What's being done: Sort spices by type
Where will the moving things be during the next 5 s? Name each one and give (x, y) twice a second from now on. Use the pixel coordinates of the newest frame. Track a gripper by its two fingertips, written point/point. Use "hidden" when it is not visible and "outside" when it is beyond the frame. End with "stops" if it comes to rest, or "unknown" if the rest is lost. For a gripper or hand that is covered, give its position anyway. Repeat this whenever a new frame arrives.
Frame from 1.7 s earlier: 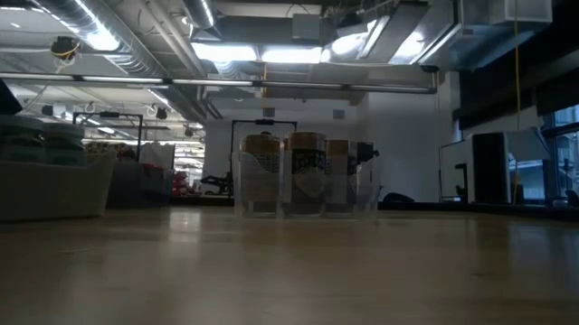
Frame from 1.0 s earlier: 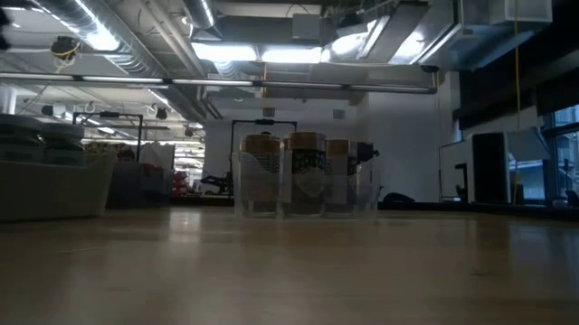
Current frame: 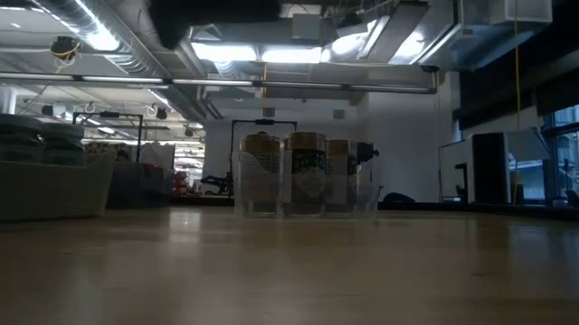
robot's left gripper: (281, 8)/outside outside outside outside outside outside (418, 1)/outside (417, 10)/outside (414, 20)/outside (413, 26)/outside (413, 27)/outside

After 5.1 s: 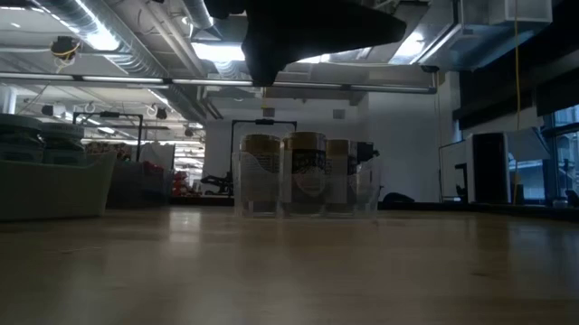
robot's left gripper: (413, 28)/outside (409, 38)/outside (409, 39)/outside (409, 46)/outside (409, 46)/outside (409, 47)/outside (409, 47)/outside (409, 47)/outside (408, 48)/outside (408, 47)/outside outside

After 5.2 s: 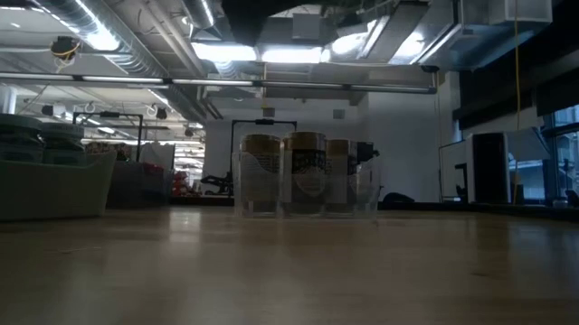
red-lidded spice container: hidden (518, 144) (478, 171) (449, 200) (441, 219) (441, 219) (452, 219) (475, 219) (494, 218) (508, 218) (510, 220)
robot's left gripper: outside outside outside outside (357, 55)/outside (289, 176)/(318, 157) (324, 215)/(359, 209) (355, 186)/(396, 165) (358, 182)/(399, 160) (375, 201)/(419, 187) (417, 149)/(467, 121)
robot's right gripper: outside (509, 150)/(471, 153) (415, 192)/(405, 185) (447, 200)/(412, 187) (532, 138)/(451, 144) (517, 157)/(466, 159) (476, 180)/(441, 174) (490, 207)/(460, 194) (527, 207)/(490, 194) (516, 202)/(486, 190) (513, 217)/(484, 201)

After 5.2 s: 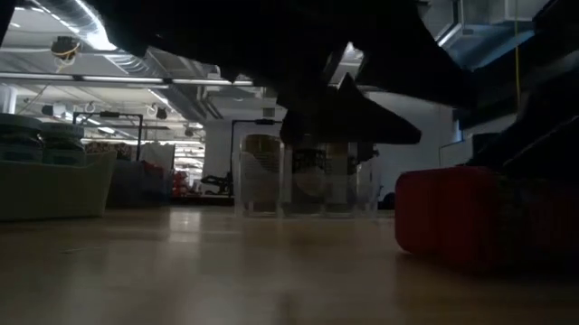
red-lidded spice container: (509, 220) (536, 223) (557, 206) (565, 199) (541, 165) (471, 99) (393, 30) (382, 32) (288, 5) (207, 26) (144, 77)
robot's left gripper: (426, 135)/(482, 101) (402, 175)/(462, 149) (399, 192)/(458, 175) (394, 197)/(452, 183) (375, 148)/(424, 117) (341, 21)/outside (385, 26)/outside (378, 29)/(402, 3) outside (217, 30)/(228, 24) (145, 85)/(159, 89)
robot's right gripper: (515, 200)/(481, 186) outside/(560, 144) outside/(492, 197) outside/(511, 244) outside/(531, 244) (437, 131)/(412, 134) (381, 49)/(365, 63) (378, 56)/(360, 67) (369, 36)/(371, 13) (377, 152)/(374, 128) (379, 195)/(374, 178)

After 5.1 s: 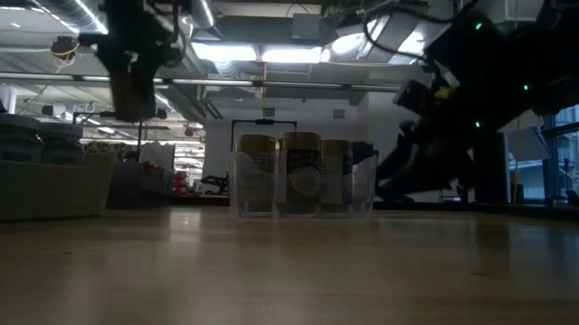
red-lidded spice container: (132, 87) (106, 137) (105, 162) (103, 173) hidden hidden hidden hidden hidden hidden hidden
robot's left gripper: (131, 92)/(146, 97) (103, 128)/(120, 135) (97, 155)/(114, 162) (86, 166)/(109, 176) (112, 140)/(135, 148) (171, 113)/(187, 115) (208, 116)/(219, 112) (216, 109)/(216, 107) (186, 95)/(186, 95) (170, 103)/(170, 103) (161, 95)/(161, 95)
robot's right gripper: (378, 197)/(373, 180) (386, 209)/(381, 193) (387, 210)/(381, 195) (387, 209)/(381, 195) (386, 209)/(381, 195) (393, 210)/(386, 199) (415, 130)/(406, 131) (430, 98)/(423, 103) (437, 110)/(437, 110) (448, 111)/(447, 112) (450, 108)/(449, 109)

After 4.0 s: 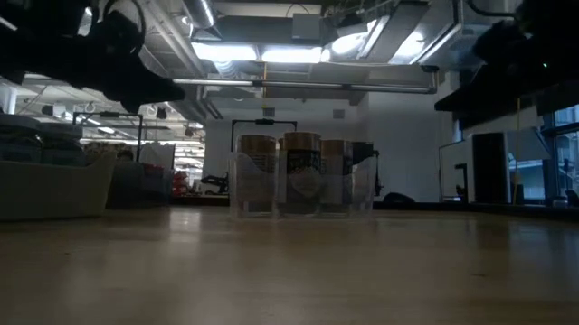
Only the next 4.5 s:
robot's left gripper: (186, 95)/(186, 95) (170, 103)/(170, 103) (161, 95)/(161, 95) (157, 85)/(157, 85) stops
robot's right gripper: (437, 110)/(437, 110) (448, 111)/(447, 112) stops

